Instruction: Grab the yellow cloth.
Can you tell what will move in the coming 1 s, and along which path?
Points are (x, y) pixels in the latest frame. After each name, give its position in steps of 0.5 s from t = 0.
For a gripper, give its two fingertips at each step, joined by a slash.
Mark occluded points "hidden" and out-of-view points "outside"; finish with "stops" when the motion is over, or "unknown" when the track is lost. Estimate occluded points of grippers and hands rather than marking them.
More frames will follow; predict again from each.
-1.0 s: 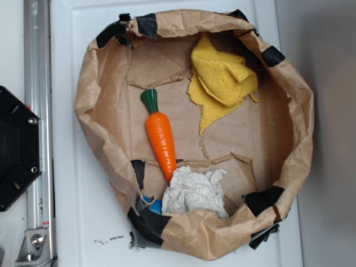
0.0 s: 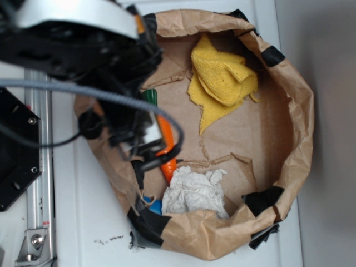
yellow cloth: (220, 81) (220, 81) (228, 79)
black robot gripper: (120, 115)/(146, 102) (184, 104)/(206, 85) (224, 88)/(244, 68)

